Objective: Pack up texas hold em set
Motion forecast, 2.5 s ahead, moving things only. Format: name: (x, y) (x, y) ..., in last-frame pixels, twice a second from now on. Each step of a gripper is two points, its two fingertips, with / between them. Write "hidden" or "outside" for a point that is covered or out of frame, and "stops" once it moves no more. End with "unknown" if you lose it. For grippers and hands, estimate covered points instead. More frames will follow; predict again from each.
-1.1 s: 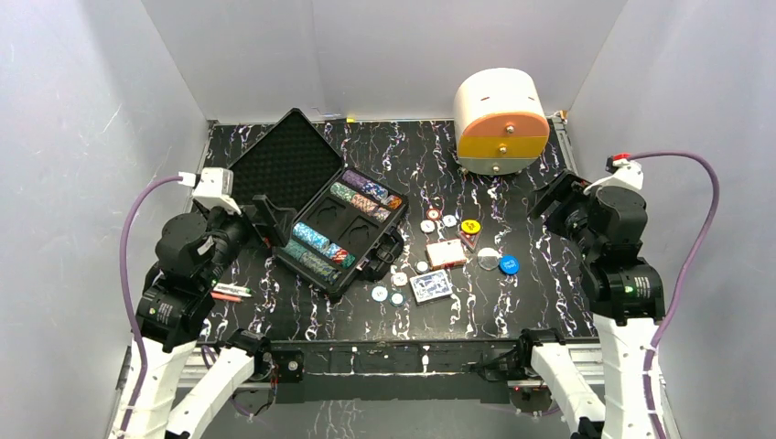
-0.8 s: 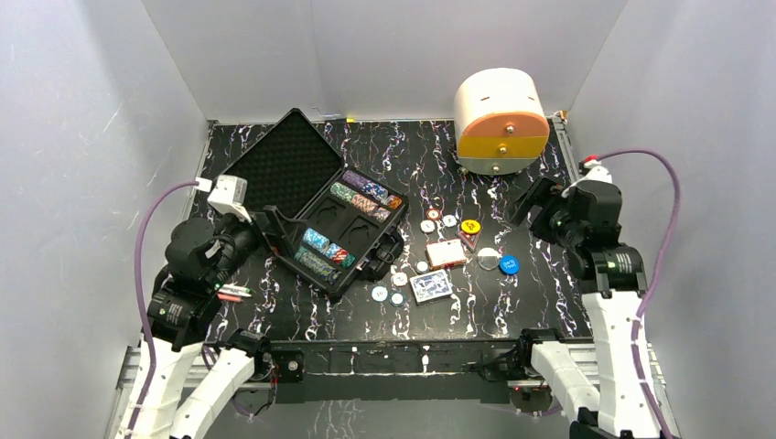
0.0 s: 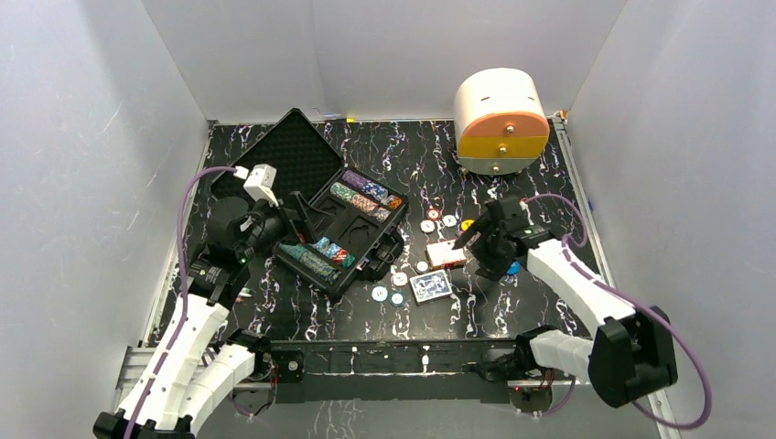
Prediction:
red card deck: (446, 253) (446, 253) (442, 252) (437, 250) (433, 241) (426, 221)
robot's left gripper: (310, 215)/(336, 216) (304, 212)/(332, 212) (302, 214)/(331, 214) (295, 219)/(327, 220) (305, 224)/(334, 224) (358, 235)/(377, 232)
robot's right gripper: (455, 247)/(477, 270) (444, 239)/(461, 264) (441, 234)/(455, 258) (436, 234)/(453, 256) (436, 228)/(452, 246) (418, 221)/(432, 244)

